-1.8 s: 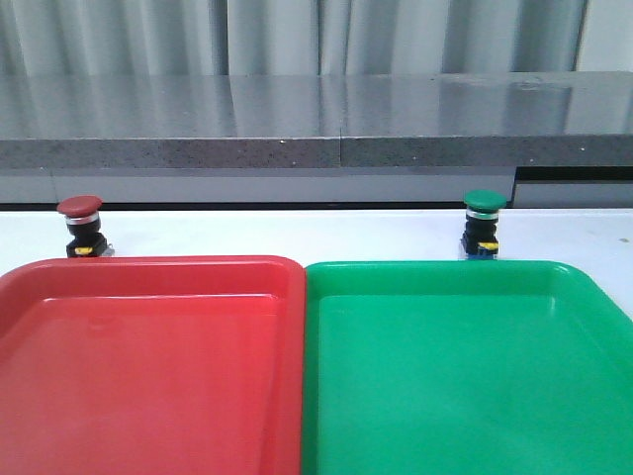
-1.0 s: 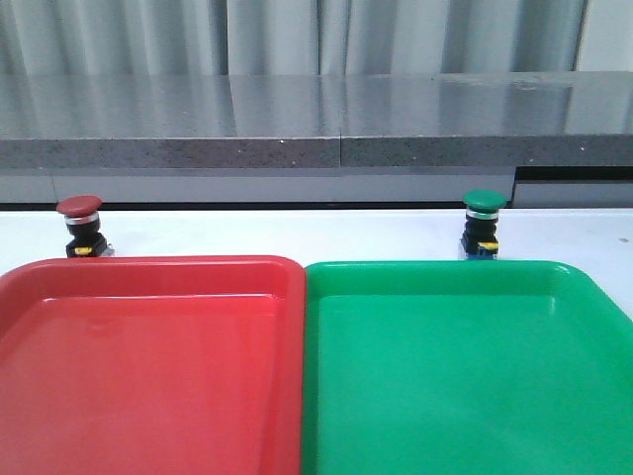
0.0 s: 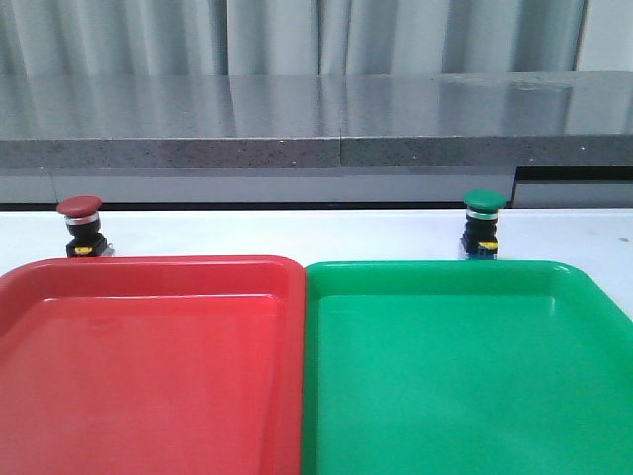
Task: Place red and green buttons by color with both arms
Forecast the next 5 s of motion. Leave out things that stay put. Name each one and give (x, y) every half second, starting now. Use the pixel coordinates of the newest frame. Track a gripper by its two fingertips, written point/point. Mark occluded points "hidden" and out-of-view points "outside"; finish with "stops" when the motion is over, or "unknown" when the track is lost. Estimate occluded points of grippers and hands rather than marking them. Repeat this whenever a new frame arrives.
red push button: (85, 234) (85, 234) (85, 234) (85, 234) (85, 234) (85, 234) (77, 218) (72, 207) (87, 226) (122, 253) (115, 257)
robot's left gripper: outside outside outside outside/(58, 112) (44, 204)/(110, 201) (50, 229)/(113, 226) (65, 228)/(97, 227) (48, 173)/(79, 171) (74, 158)/(108, 157) (105, 235)/(143, 238) (100, 242)/(138, 244)

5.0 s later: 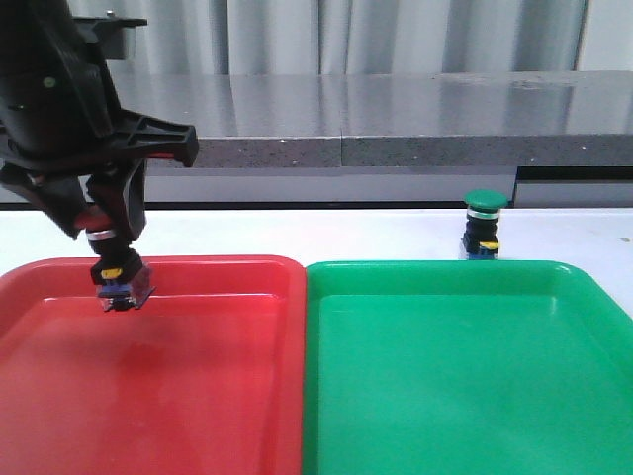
red push button: (115, 257) (118, 280) (121, 292) stops
robot's left gripper: (100, 242)/(138, 244) (102, 267)/(140, 269) (105, 280)/(142, 282) (82, 287)/(156, 293) (66, 224)/(150, 230) outside/(74, 43) outside outside stops

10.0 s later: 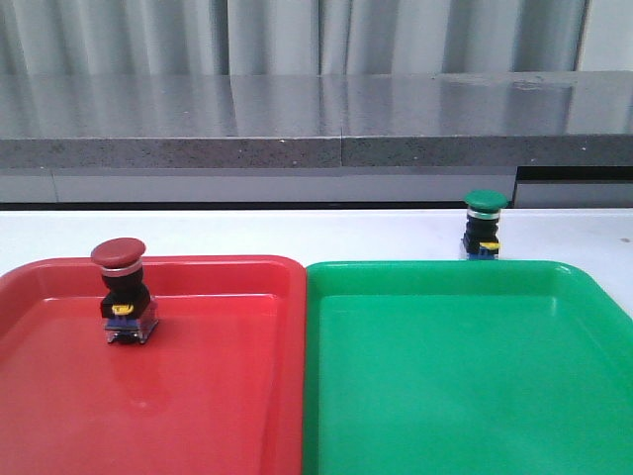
green push button: (483, 229) (483, 229) (483, 229) (483, 229) (485, 216) (490, 185) (490, 175) (475, 254) (473, 271) (472, 288) (472, 291)
robot's right gripper: outside (534, 62)/(612, 77) (460, 160)/(524, 169) (453, 218)/(515, 225) (452, 228)/(489, 232) (452, 213)/(486, 217) (468, 159)/(505, 165) (443, 243)/(484, 250) (444, 279)/(485, 286) (441, 281)/(487, 289) (424, 256)/(500, 269)

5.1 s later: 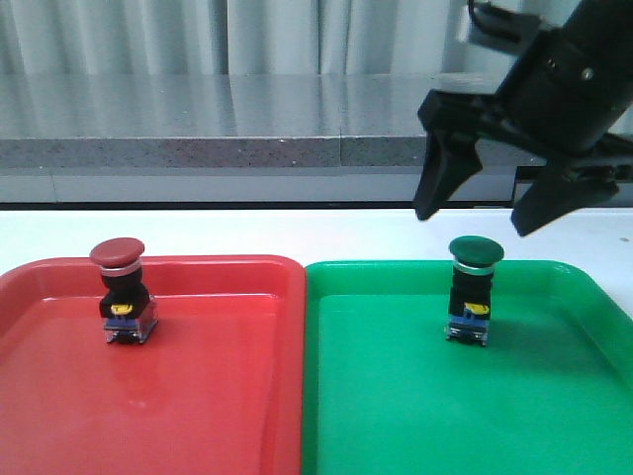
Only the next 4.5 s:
robot's right gripper: (424, 227)/(500, 241) (503, 45)/(586, 54) outside outside outside stops

